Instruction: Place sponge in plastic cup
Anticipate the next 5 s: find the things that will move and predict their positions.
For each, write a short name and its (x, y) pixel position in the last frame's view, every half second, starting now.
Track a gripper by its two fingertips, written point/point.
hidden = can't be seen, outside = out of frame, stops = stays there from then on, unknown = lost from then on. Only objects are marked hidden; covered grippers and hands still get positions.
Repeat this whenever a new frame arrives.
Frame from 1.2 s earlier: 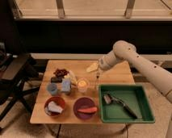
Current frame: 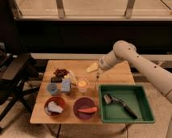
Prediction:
robot's right gripper: (88, 72)/(100, 72) (88, 72)/(100, 72) (88, 72)/(100, 72) (85, 71)/(98, 71) (69, 70)/(82, 67) (61, 70)/(75, 66) (58, 71)/(72, 66) (54, 75)/(67, 70) (57, 77)/(70, 73) (60, 80)/(72, 77) (63, 81)/(75, 79)

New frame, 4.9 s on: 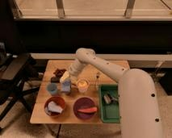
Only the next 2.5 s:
blue sponge: (66, 85) (66, 85) (62, 83) (58, 80) (49, 79) (47, 81)
robot's right gripper: (62, 81)/(75, 79) (65, 82)/(73, 81) (69, 80)/(70, 80) (66, 74)/(67, 74) (55, 73)/(55, 73) (51, 74)/(52, 74)

